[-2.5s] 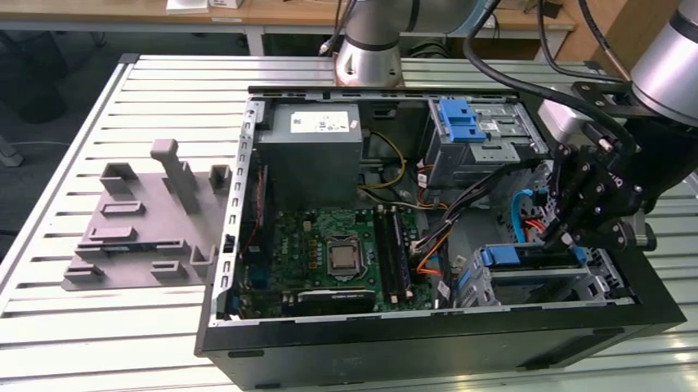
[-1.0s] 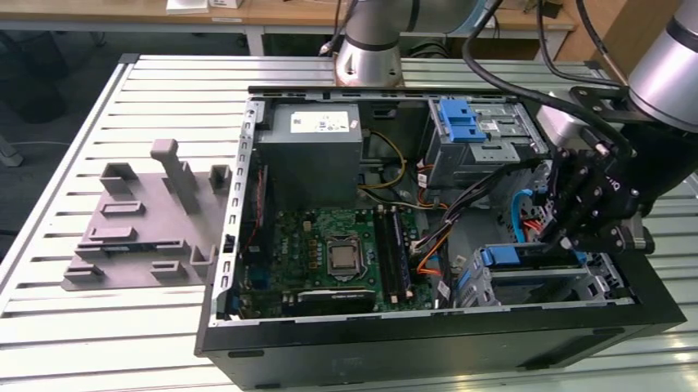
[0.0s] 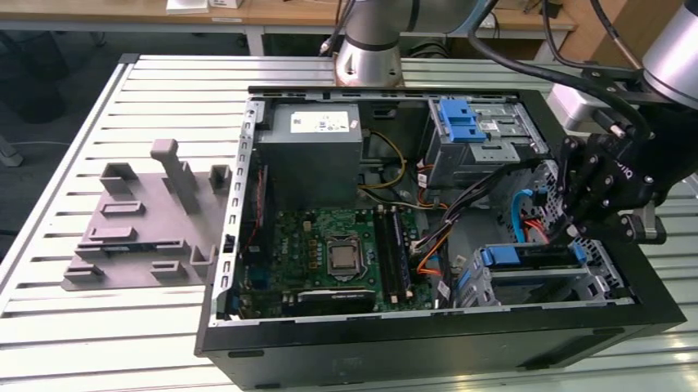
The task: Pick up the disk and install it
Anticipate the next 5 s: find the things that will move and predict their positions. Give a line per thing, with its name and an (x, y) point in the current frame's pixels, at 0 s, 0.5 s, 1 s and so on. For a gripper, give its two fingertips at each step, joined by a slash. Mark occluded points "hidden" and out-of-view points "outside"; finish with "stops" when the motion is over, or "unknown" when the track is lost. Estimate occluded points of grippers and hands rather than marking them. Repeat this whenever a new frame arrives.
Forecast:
gripper: (557, 236)/(560, 243) (559, 239)/(559, 240) (559, 239)/(559, 240) (559, 239)/(559, 240) (558, 239)/(558, 240) (550, 240)/(551, 240) stops

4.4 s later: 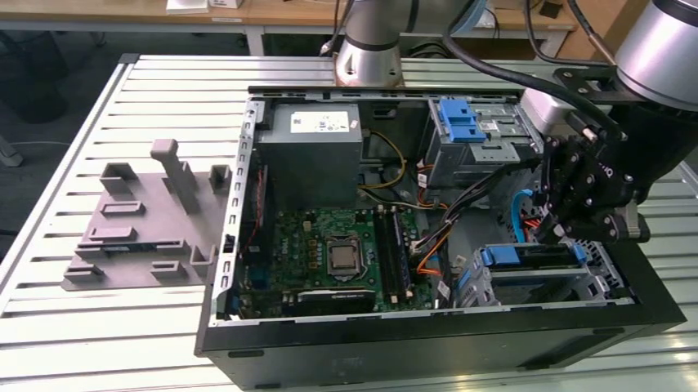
gripper: (546, 238)/(547, 239) (546, 238)/(546, 239) (547, 236)/(548, 237) (544, 236)/(544, 236) (543, 235)/(543, 235) (546, 231)/(546, 232) (548, 228)/(548, 228) (549, 224)/(549, 225) (548, 223)/(548, 223) (545, 217)/(545, 218) (543, 211)/(544, 212)

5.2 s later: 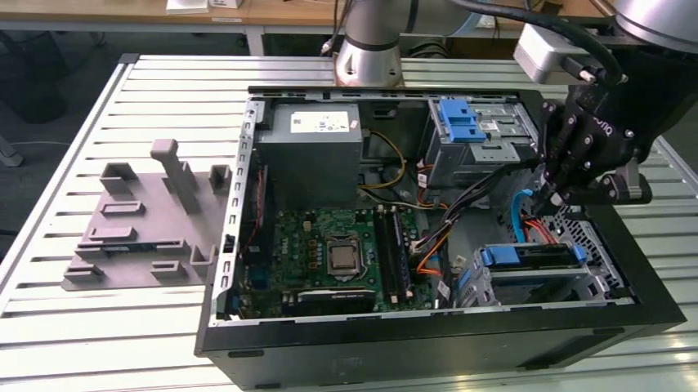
gripper: (543, 210)/(543, 210) (542, 205)/(542, 205) (543, 201)/(543, 202) (542, 198)/(542, 199) (540, 194)/(540, 195) (538, 190)/(539, 190) (537, 188)/(538, 188) (535, 184)/(538, 189) (532, 181)/(538, 192) (530, 182)/(539, 197) (529, 186)/(538, 201)

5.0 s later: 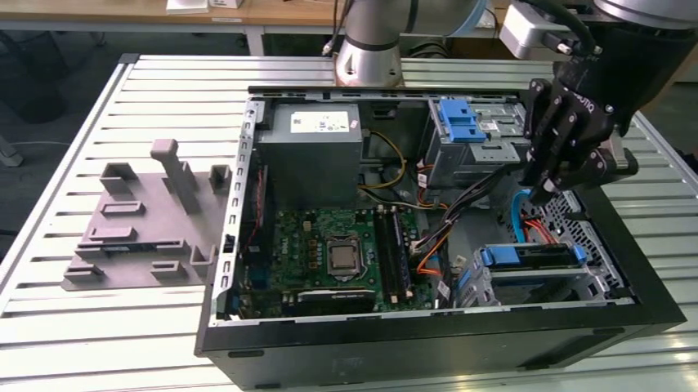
gripper: (529, 186)/(538, 201) (528, 189)/(536, 203) (530, 196)/(532, 201) (529, 197)/(531, 201) (529, 198)/(531, 202) (529, 201)/(532, 205) (529, 204)/(532, 208) (528, 204)/(533, 214) (530, 210)/(532, 214) (529, 211)/(531, 215) (531, 220)/(533, 224)

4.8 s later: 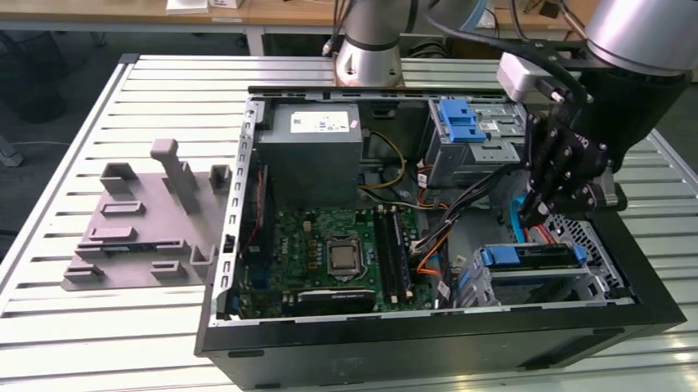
gripper: (530, 215)/(532, 219) (531, 226)/(534, 230) (532, 230)/(535, 234) (530, 227)/(532, 231) (530, 231)/(532, 235) (532, 238)/(534, 242) stops

